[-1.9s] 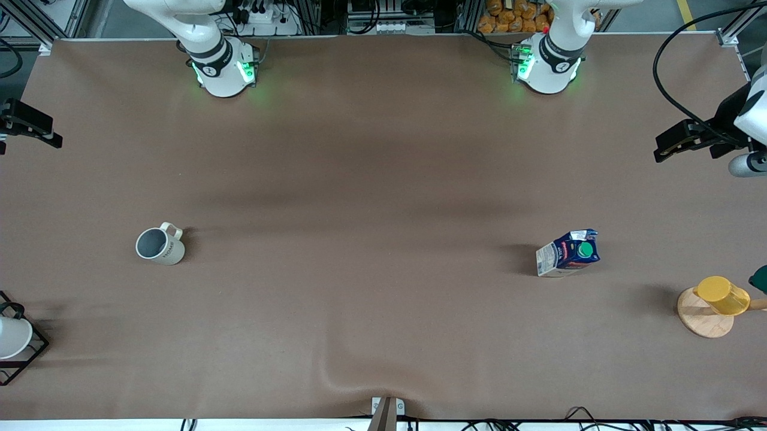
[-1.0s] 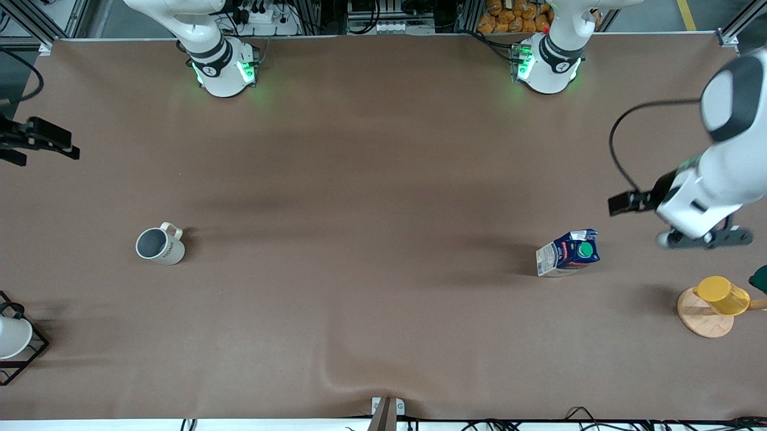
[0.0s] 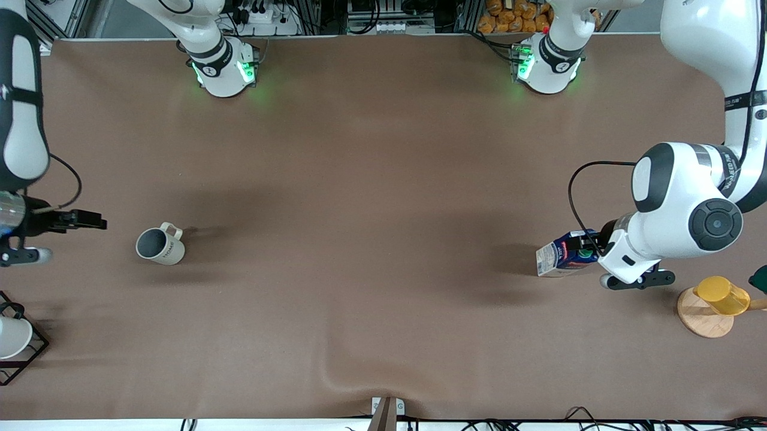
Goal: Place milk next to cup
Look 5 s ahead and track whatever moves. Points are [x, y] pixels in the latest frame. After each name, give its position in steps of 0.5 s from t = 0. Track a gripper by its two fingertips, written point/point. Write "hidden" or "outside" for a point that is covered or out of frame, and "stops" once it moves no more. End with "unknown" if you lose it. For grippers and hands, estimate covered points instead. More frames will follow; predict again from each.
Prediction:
white mug with grey interior: [161, 244] [161, 244] [161, 244] [161, 244] [175, 242] [201, 237] [226, 232] [289, 229] [359, 229] [394, 228] [400, 228]
blue and white milk carton: [567, 254] [567, 254] [567, 254] [568, 254] [561, 249] [549, 241] [537, 233] [527, 227] [516, 221] [511, 217] [506, 213]
robot's left gripper: [572, 245]/[609, 241] [569, 248]/[606, 244] [566, 251]/[602, 246] [572, 250]/[591, 248] [575, 251]/[590, 249] [567, 243]/[583, 242] [546, 221]/[563, 222] [535, 214]/[552, 216] [519, 208]/[535, 210] [518, 204]/[535, 206] [515, 201]/[532, 202]
robot's right gripper: [67, 229]/[104, 225] [94, 242]/[128, 238] [113, 246]/[143, 241] [132, 250]/[153, 247] [149, 248]/[151, 248] [153, 240]/[154, 240] [184, 234]/[186, 234] [269, 220]/[271, 221] [353, 221]/[355, 221] [382, 221]/[384, 221] [383, 220]/[387, 222]

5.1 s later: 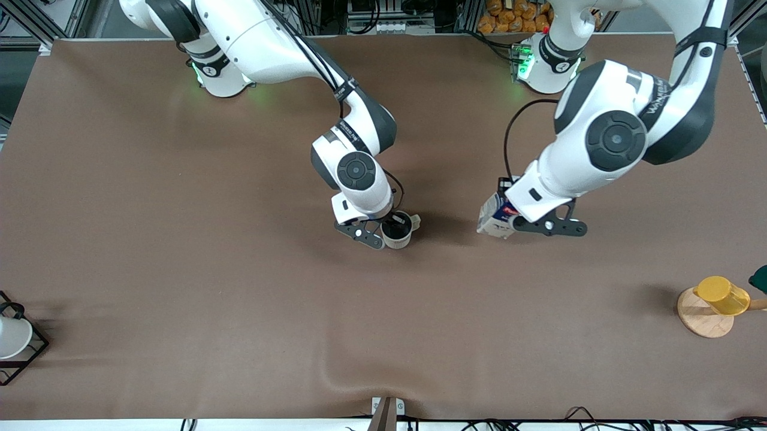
blue and white milk carton: [503, 211] [486, 194] [457, 171] [421, 139] [406, 158] [401, 175] [399, 183] stops
robot's left gripper: [510, 197]/[527, 199] [493, 179]/[510, 180] [457, 157]/[473, 156] [414, 121]/[430, 119] [399, 146]/[414, 144] [395, 165]/[409, 163] [397, 176]/[411, 174] [393, 179]/[407, 177] [391, 181]/[407, 178] [377, 176]/[413, 172] [433, 174]/[477, 167]
robot's right gripper: [380, 219]/[391, 224] [368, 214]/[398, 227] [318, 226]/[351, 240] [255, 242]/[292, 251] [151, 244]/[193, 244] [106, 243]/[148, 234] [64, 239]/[108, 227] [37, 219]/[80, 203] [35, 183]/[79, 173] [61, 161]/[104, 154] [67, 159]/[111, 154]

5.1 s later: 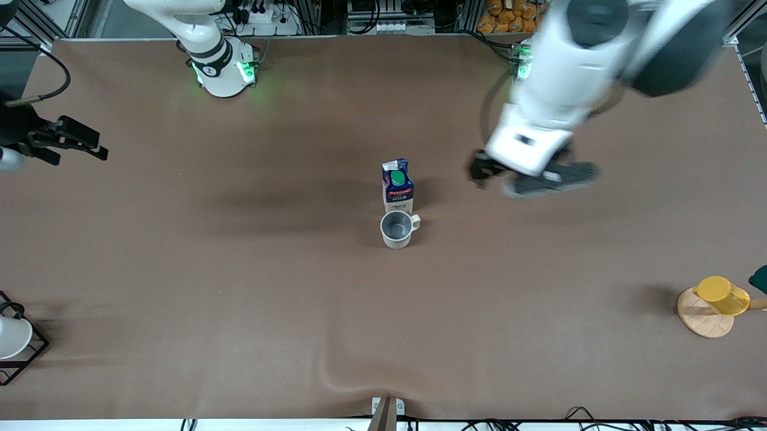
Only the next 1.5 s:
robot's left gripper: [480, 185]/[525, 176] [560, 198]/[606, 186] [622, 181]/[671, 171] [634, 170]/[683, 163]

